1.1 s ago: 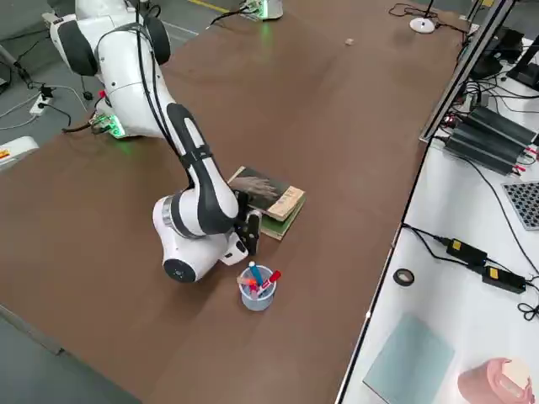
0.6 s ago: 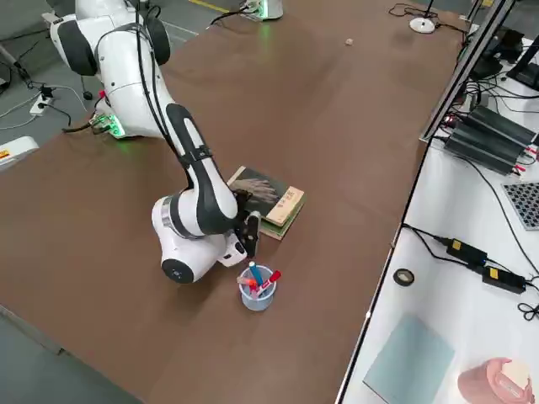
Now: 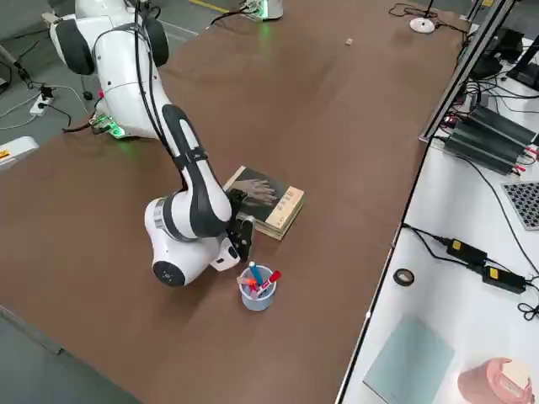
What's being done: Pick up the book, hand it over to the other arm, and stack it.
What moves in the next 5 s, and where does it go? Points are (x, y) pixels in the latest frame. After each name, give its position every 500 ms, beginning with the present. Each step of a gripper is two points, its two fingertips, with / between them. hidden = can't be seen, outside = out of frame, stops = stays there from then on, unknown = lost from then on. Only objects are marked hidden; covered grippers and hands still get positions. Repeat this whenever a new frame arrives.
robot's right gripper: (242, 218)/(245, 193) (236, 223)/(241, 196) (237, 215)/(244, 187) (244, 206)/(255, 174) (256, 204)/(267, 171) (268, 177)/(282, 147) (281, 137)/(298, 111) (292, 76)/(310, 57) (284, 41)/(303, 24) (275, 36)/(296, 19) (269, 55)/(291, 38)

